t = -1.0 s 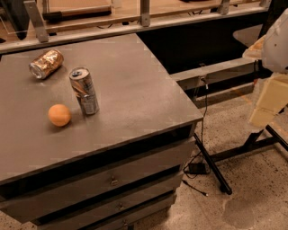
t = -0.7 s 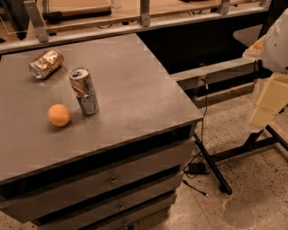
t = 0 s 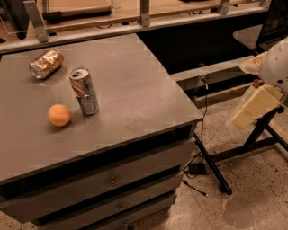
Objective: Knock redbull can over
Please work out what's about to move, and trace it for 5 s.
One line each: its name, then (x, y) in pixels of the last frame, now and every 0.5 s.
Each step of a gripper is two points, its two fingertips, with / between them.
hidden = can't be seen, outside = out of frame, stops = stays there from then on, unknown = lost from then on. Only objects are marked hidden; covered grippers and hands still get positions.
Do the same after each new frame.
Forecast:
silver and blue Red Bull can: (84, 91) (84, 91) (84, 91) (84, 91) (84, 91) (84, 91) (84, 91) (84, 91) (84, 91) (84, 90) (87, 83)
robot gripper with yellow fingers: (230, 128)/(240, 67) (200, 111)/(219, 57) (169, 102)/(185, 52) (151, 104)/(165, 54) (147, 108)/(157, 58) (136, 111)/(142, 64) (120, 112)/(126, 67) (104, 113)/(111, 69) (92, 113)/(100, 68) (82, 108)/(89, 76) (84, 96)/(90, 76)

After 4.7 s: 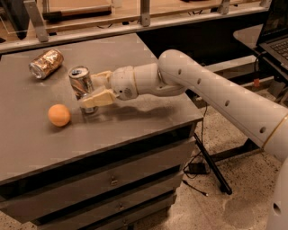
silver and blue Red Bull can: (83, 89) (89, 79) (106, 64) (113, 62) (118, 71) (122, 85) (121, 93) (118, 94) (116, 93) (116, 89) (115, 84)
robot gripper with yellow fingers: (80, 104)/(86, 79) (86, 93)/(92, 75) (103, 77)/(107, 62) (117, 76)/(120, 61) (124, 84)/(127, 68) (130, 95)/(131, 80) (128, 102)/(130, 87) (125, 103)/(127, 88) (124, 102)/(125, 85) (125, 101)/(127, 79) (128, 103)/(133, 68)

